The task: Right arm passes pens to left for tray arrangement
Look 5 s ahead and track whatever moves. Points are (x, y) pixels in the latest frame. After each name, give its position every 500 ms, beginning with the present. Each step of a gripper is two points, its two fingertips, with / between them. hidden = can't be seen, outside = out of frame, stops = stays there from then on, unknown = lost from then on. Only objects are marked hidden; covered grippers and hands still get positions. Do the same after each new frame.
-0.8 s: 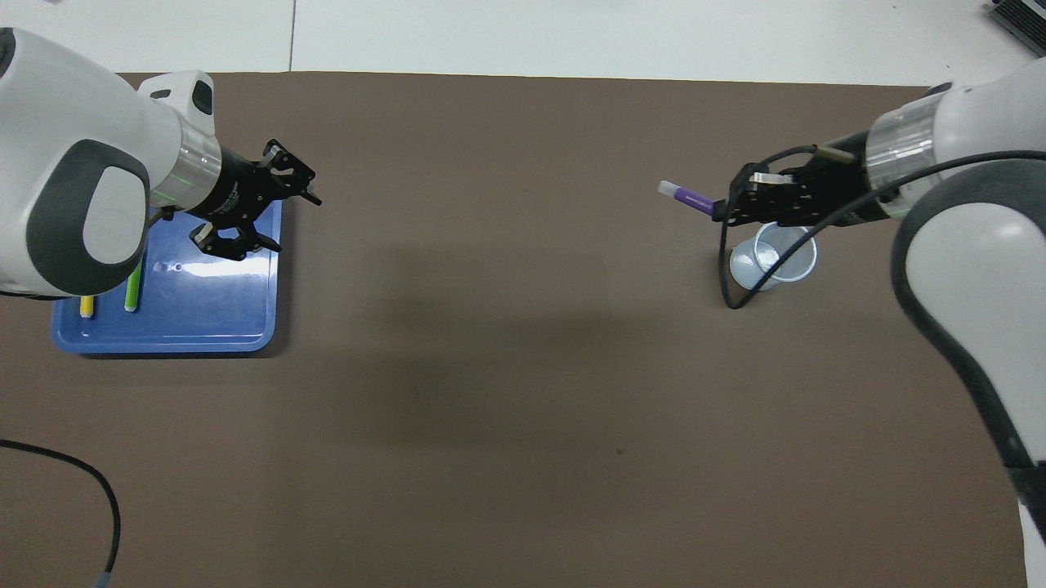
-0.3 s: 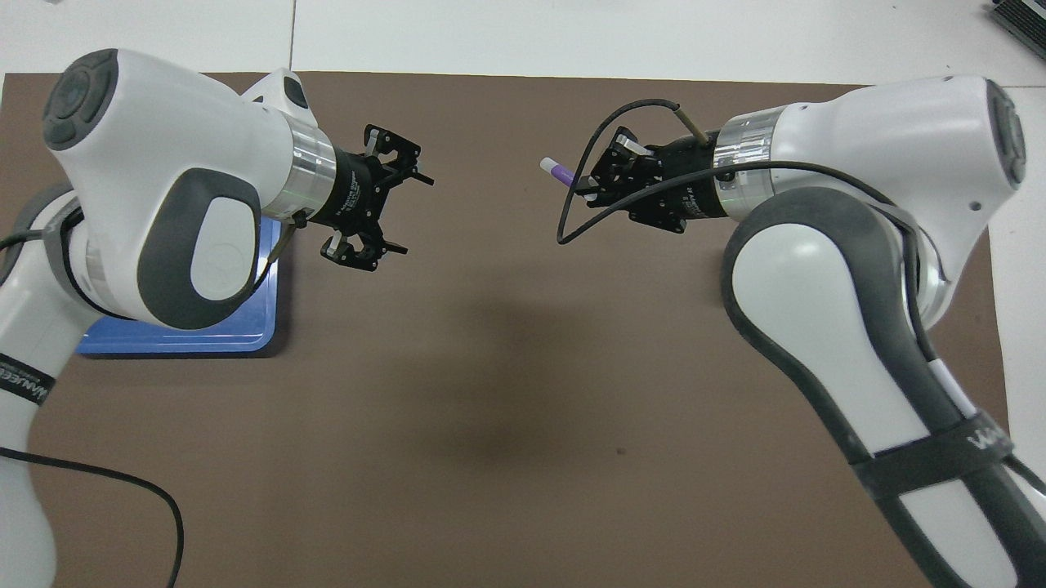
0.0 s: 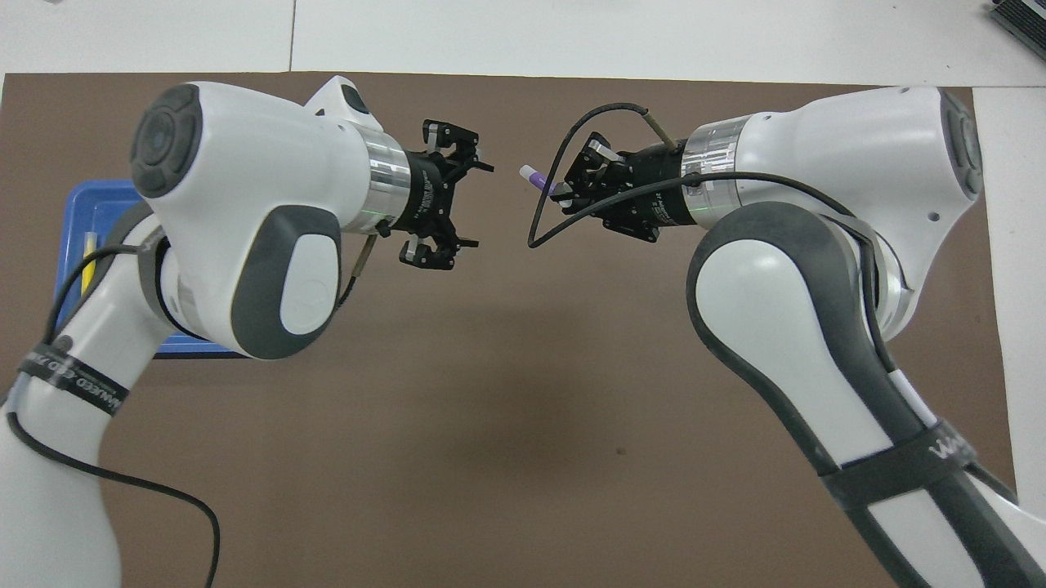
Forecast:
purple pen: (546, 185) (544, 183) (543, 184) (543, 186) (544, 187) (508, 193) (421, 199) (323, 207) (231, 225) (185, 242) (195, 253)
robot's left gripper: (483, 166)/(469, 235) (543, 159)/(542, 226) (546, 166)/(550, 220) (546, 178)/(547, 194) (549, 180)/(550, 194) (524, 178)/(524, 193) (432, 188)/(427, 201) (335, 198)/(327, 209) (229, 230)/(217, 234) (187, 244)/(175, 244) (202, 259)/(190, 258)
robot's right gripper: (566, 204)/(557, 194) (564, 202)/(555, 192) (562, 203)/(553, 193) (565, 201)/(556, 191) (573, 207)/(550, 181) (640, 214)/(589, 168) (814, 214)/(751, 191) (959, 227)/(884, 214) (963, 240)/(881, 234) (966, 252)/(884, 246) (967, 252)/(885, 247)

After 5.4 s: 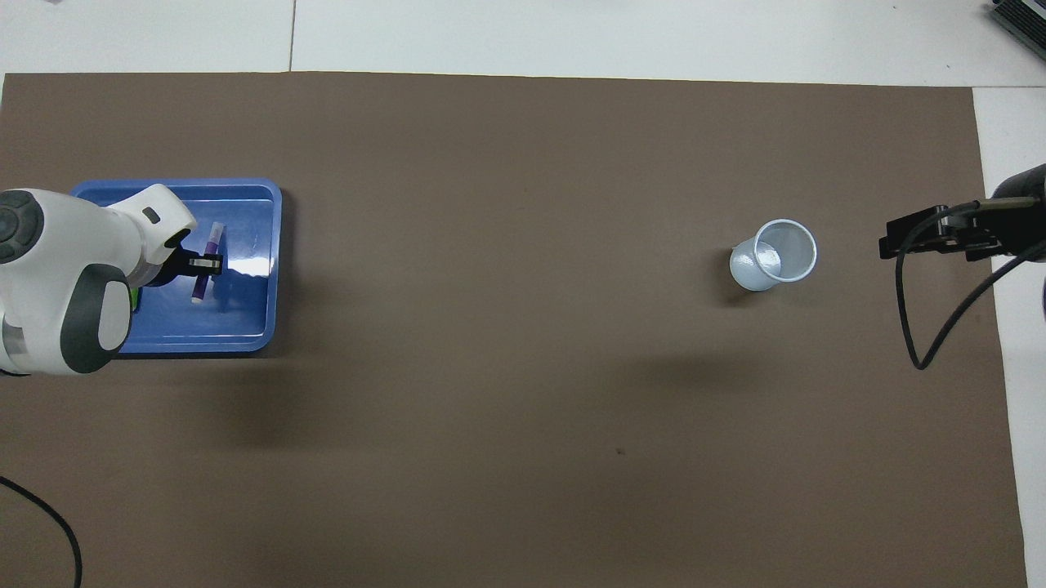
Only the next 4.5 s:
robot's left gripper: (210, 266)/(197, 266) (220, 259)/(160, 256) (200, 228)/(135, 224) (212, 230)/(134, 225) (182, 249)/(89, 247) (221, 270)/(134, 271) (224, 262)/(138, 264) (220, 258)/(134, 259) (214, 257)/(126, 258) (213, 257)/(124, 258)
robot's right gripper: (968, 251)/(886, 249) (971, 250)/(889, 249) (976, 254)/(892, 253) (983, 270)/(897, 269) (979, 270)/(894, 270) (975, 269)/(889, 270) (975, 269)/(889, 270) (974, 269)/(888, 270) (972, 269)/(886, 271) (962, 269)/(877, 272)

